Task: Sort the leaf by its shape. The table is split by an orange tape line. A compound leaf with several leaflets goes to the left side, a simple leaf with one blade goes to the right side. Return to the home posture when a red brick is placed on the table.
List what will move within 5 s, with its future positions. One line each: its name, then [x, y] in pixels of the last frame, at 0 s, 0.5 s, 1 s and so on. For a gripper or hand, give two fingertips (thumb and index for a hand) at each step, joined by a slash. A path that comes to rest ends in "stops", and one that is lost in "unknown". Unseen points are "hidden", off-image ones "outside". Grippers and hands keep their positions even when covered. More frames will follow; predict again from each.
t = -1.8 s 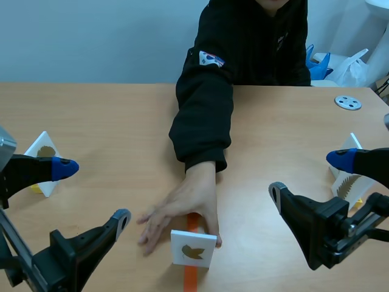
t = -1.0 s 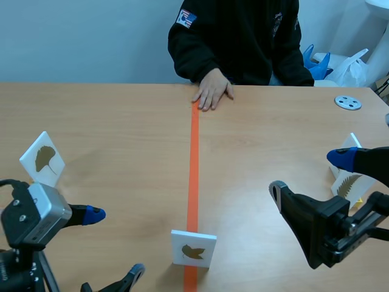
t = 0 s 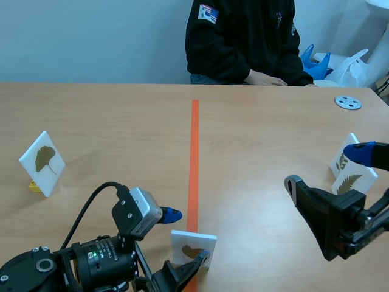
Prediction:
white card with three-lobed leaf: [193, 249] [190, 242] [188, 241] [181, 237] [88, 198] [63, 202] [38, 206] [28, 207] stops
hand on the left: [281, 81]/[288, 86] [277, 82]/[284, 87] [275, 82]/[282, 87] [274, 83]/[280, 88] [273, 83]/[280, 88] [272, 82]/[279, 88] [272, 82]/[279, 88] [263, 82]/[267, 89] [280, 80]/[286, 87] [289, 82]/[297, 86] [247, 107]/[237, 126]
hand on the right: [306, 86]/[316, 88] outside outside outside outside outside [305, 85]/[315, 87] outside [300, 86]/[308, 88] stops
robot's left gripper: [178, 217]/[201, 247] [185, 226]/[193, 237] [190, 228]/[191, 229] [183, 224]/[183, 224] [92, 184]/[92, 184] [26, 187]/[26, 187] [23, 189]/[24, 189] outside/[35, 182] [21, 151]/[72, 156] [69, 161]/[116, 188] [91, 172]/[139, 204]
robot's right gripper: [290, 184]/[343, 156] [290, 184]/[343, 156] [290, 184]/[343, 156] [290, 184]/[343, 155] [290, 183]/[343, 155] [297, 180]/[351, 151] [297, 180]/[351, 151] [297, 180]/[351, 151] [299, 178]/[353, 151] stops

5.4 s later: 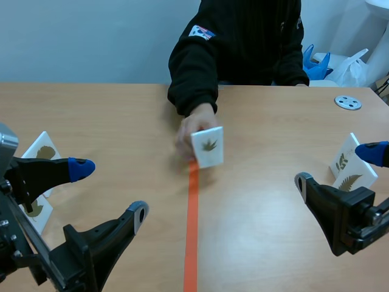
white card with maple leaf: [208, 147] [202, 159] [195, 170] [191, 177] [191, 177] [192, 177] [192, 178] [193, 179] [168, 197] [121, 194] [62, 204]
hand on the left: [213, 127]/[188, 158] [236, 110]/[223, 131] [259, 93]/[259, 104] [275, 83]/[281, 88] [279, 83]/[283, 88] outside outside outside outside [282, 82]/[287, 87] [300, 69]/[304, 75]
hand on the right: [297, 86]/[304, 88] [293, 86]/[300, 88] [289, 86]/[296, 88] [295, 77]/[301, 79] [308, 60]/[311, 64] [291, 71]/[293, 74] outside outside [299, 74]/[305, 71] [308, 82]/[315, 84] [332, 45]/[331, 56]
robot's left gripper: [89, 168]/[137, 201] [89, 168]/[137, 201] [100, 171]/[146, 202] [130, 175]/[171, 199] [150, 166]/[189, 186] [185, 161]/[220, 178] [189, 167]/[197, 171] [193, 172]/[193, 172] [172, 187]/[173, 188] [120, 181]/[121, 181] [56, 191]/[57, 192]

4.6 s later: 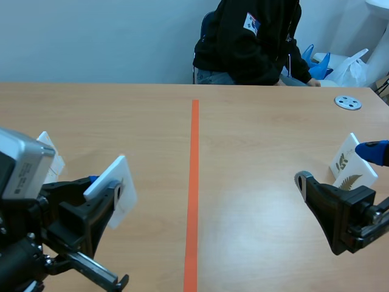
white card with maple leaf: [111, 192] [49, 207] [32, 226] hidden hidden hidden [26, 235] stops
large white card with branching leaf: hidden [331, 45] [311, 59] [300, 65] [297, 65] [293, 66] [295, 49] [241, 101] [195, 172] [192, 184] [192, 184]
hand on the left: [282, 82]/[287, 87] [304, 66]/[308, 72] [297, 73]/[303, 78] [293, 76]/[300, 80] [292, 77]/[299, 81] [290, 78]/[298, 81] [291, 61]/[298, 65] [236, 111]/[225, 122] [204, 171]/[167, 186] [220, 171]/[165, 184] [244, 101]/[236, 107]
hand on the right: [310, 85]/[318, 87] [337, 35]/[334, 49] [321, 44]/[320, 53] [313, 49]/[311, 55] [309, 50]/[307, 56] [305, 51]/[302, 56] [306, 55]/[307, 65] [288, 74]/[297, 81] [272, 85]/[286, 88] [273, 86]/[286, 88] [279, 86]/[289, 89]
robot's left gripper: [109, 183]/[110, 184] [42, 200]/[43, 200] [19, 214]/[20, 214] [15, 231]/[16, 231] outside/[34, 228] outside/[44, 197] [33, 158]/[92, 177] [81, 150]/[135, 174] stops
robot's right gripper: [300, 180]/[355, 154] [300, 179]/[355, 152] [300, 175]/[355, 148] [300, 175]/[355, 148] [300, 175]/[355, 148] [300, 175]/[355, 148] [300, 175]/[355, 148] [305, 175]/[361, 150] [305, 175]/[361, 150] [305, 173]/[361, 148] [272, 170]/[316, 143]

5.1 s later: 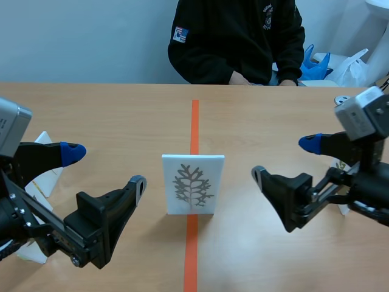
large white card with branching leaf: [192, 184] [192, 184] [191, 185] [199, 184] [250, 174] [300, 165] [343, 160] [351, 176] [359, 191] [362, 198] [362, 198]
red and green brick flower: hidden hidden hidden hidden hidden hidden hidden hidden [269, 78] [270, 82] [273, 88]
hand on the left: [249, 83]/[253, 88] [246, 84]/[251, 90] [246, 85]/[250, 90] outside outside outside outside outside [273, 77]/[269, 85] [273, 79]/[271, 86] [274, 83]/[274, 87]
hand on the right: [280, 86]/[289, 89] [285, 86]/[293, 88] [285, 86]/[293, 88] outside outside outside outside outside [263, 73]/[274, 80] outside outside
robot's right gripper: [258, 174]/[300, 147] [207, 198]/[241, 166] [167, 214]/[200, 180] [182, 202]/[189, 195] [191, 187]/[193, 185] [260, 150]/[263, 149] [333, 173]/[335, 172] [343, 197]/[346, 197] [353, 201]/[359, 202] [334, 192]/[384, 196] [360, 175]/outside

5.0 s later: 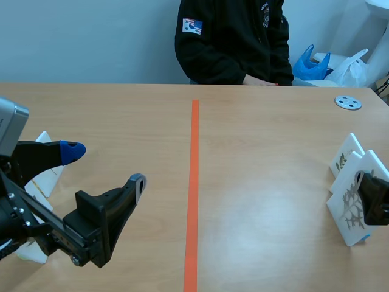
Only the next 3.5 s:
red and green brick flower: [273, 88] [273, 88] [272, 86] [265, 77] [223, 121] [194, 175] [191, 189] [191, 189]
hand on the left: [274, 83]/[274, 87] [273, 83]/[274, 87] [273, 82]/[275, 85] [269, 74]/[268, 83] [239, 127]/[226, 123] [217, 188]/[197, 174] [229, 166]/[216, 159] [253, 105]/[251, 108]
robot's right gripper: [360, 175]/outside [351, 156]/outside [302, 180]/[358, 158] [274, 185]/[329, 165] [284, 188]/[336, 159] [287, 185]/[338, 155] [289, 185]/[340, 155] [291, 182]/[343, 154]

